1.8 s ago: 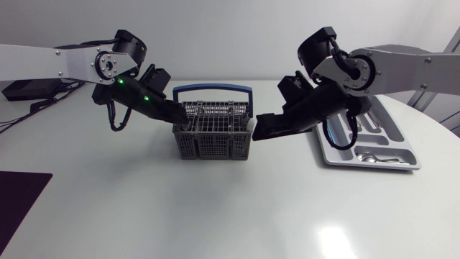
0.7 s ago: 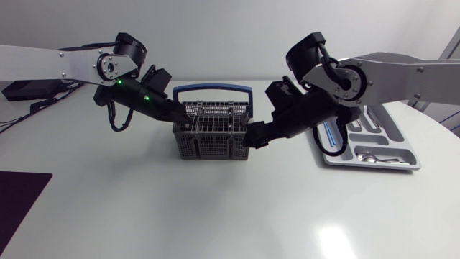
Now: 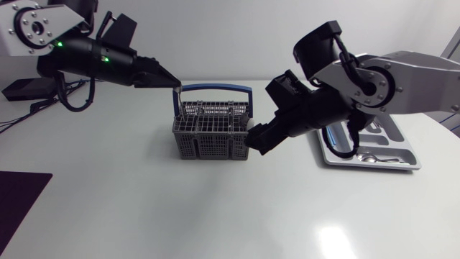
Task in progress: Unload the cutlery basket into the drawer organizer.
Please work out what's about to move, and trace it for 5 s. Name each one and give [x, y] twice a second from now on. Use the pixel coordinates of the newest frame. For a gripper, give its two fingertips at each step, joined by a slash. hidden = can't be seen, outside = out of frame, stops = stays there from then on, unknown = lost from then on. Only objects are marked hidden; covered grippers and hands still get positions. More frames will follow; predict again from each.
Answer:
small metal spoon: [180, 103] [206, 112] [229, 139] [233, 143] [238, 147] [254, 148] [290, 143] [326, 139] [365, 144] [383, 147] [383, 151]
robot's left gripper: [180, 89]/[181, 89] [205, 105]/[206, 105] [229, 133]/[229, 133] [238, 143]/[238, 143] [239, 143]/[239, 143] [236, 140]/[238, 141] [220, 99]/[237, 98] [203, 99]/[229, 105] [203, 107]/[229, 117] [204, 114]/[231, 128] [203, 119]/[229, 134]
robot's right gripper: [243, 146]/[267, 131] [246, 161]/[265, 137] [243, 178]/[256, 150] [233, 168]/[242, 147] [231, 167]/[235, 156] [234, 162]/[234, 161] [252, 170]/[252, 170] [311, 148]/[311, 148] [358, 154]/[358, 154] [377, 156]/[377, 156] [386, 159]/[388, 150]

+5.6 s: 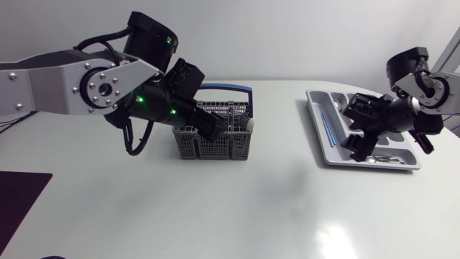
small butter knife: [248, 135] [248, 135] [248, 135] [248, 135] [248, 135] [247, 130] [254, 119] [267, 105] [321, 123] [375, 141] [391, 151]
robot's left gripper: [202, 119]/[228, 135] [204, 123]/[227, 145] [206, 125]/[227, 149] [208, 121]/[228, 146] [208, 124]/[229, 148] [208, 125]/[228, 149] [208, 126]/[228, 151] [207, 129]/[227, 153] stops
robot's right gripper: [339, 149]/[350, 131] [285, 129]/[300, 119] [259, 123]/[271, 120] [247, 126]/[257, 125] [247, 126]/[249, 126] [247, 119]/[247, 119] [257, 106]/[257, 106] [272, 92]/[272, 92] [331, 127]/[331, 127] [388, 138]/[388, 138] [374, 146]/[381, 145]

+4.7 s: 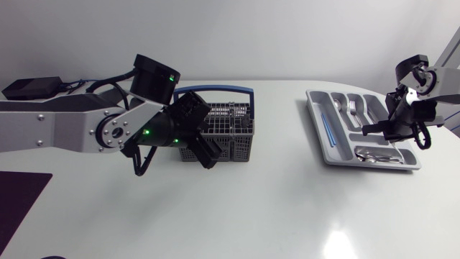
small butter knife: [396, 148] [387, 153] [379, 158] stops
small metal spoon: [244, 132] [244, 132] [244, 132] [244, 132] [244, 132] [244, 132] [243, 130] [243, 124] [253, 108] [285, 103] [346, 126]
robot's left gripper: [209, 131]/[228, 155] [208, 132]/[228, 156] [209, 132]/[229, 157] [209, 132]/[228, 157] [203, 132]/[222, 154] [203, 135]/[221, 156] [204, 135]/[222, 156] [204, 135]/[222, 156] [204, 136]/[221, 156] [200, 138]/[218, 159] [191, 138]/[210, 159]
robot's right gripper: [390, 143]/[391, 143] [363, 145]/[375, 145] [329, 118]/[353, 119] [269, 120]/[292, 115] [244, 125]/[265, 120] [241, 122]/[253, 119] [242, 123]/[244, 123] [240, 115]/[240, 115] [250, 90]/[250, 90] [289, 87]/[289, 87] [350, 120]/[350, 120]

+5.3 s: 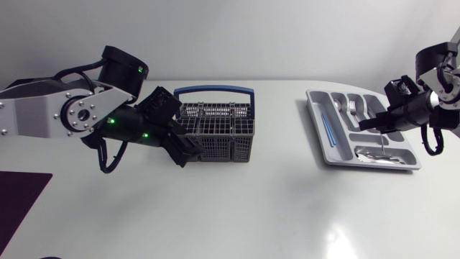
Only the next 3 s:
small metal spoon: [382, 140] [380, 148] [378, 155] [378, 155] [378, 155] hidden [378, 155]
robot's left gripper: [186, 136]/[205, 157] [171, 134]/[191, 156] [151, 140]/[173, 163] [132, 142]/[156, 164] [110, 148]/[137, 171] [84, 145]/[117, 162] [62, 150]/[101, 160]
robot's right gripper: [376, 130]/[376, 130] [382, 144]/[387, 143] [369, 143]/[400, 136] [350, 114]/[387, 104] [352, 121]/[392, 109] [351, 142]/[393, 133] [353, 151]/[395, 145]

